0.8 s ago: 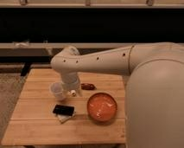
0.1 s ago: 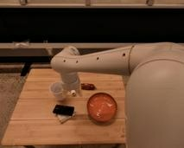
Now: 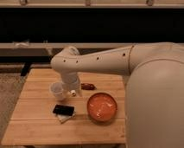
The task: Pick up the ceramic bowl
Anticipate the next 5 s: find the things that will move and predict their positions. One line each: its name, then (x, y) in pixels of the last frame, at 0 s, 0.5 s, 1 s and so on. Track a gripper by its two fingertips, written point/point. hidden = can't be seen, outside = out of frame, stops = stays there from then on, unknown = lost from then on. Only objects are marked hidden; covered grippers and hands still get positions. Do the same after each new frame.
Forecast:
robot's right gripper: (65, 98)/(83, 96) (65, 98)/(83, 96) (65, 98)/(83, 96) (65, 98)/(83, 96) (79, 97)/(95, 97) (95, 95)/(110, 97) (101, 96)/(116, 99) (104, 98)/(119, 101) (106, 101)/(121, 104) (107, 103)/(122, 107) (111, 106)/(117, 108)

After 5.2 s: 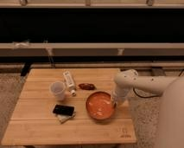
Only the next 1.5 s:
orange ceramic bowl: (101, 106) (100, 100) (98, 96) (97, 95)
robot's right gripper: (114, 106)/(115, 107) (113, 104)/(114, 104) (112, 100)/(113, 100) (110, 98)/(111, 98)

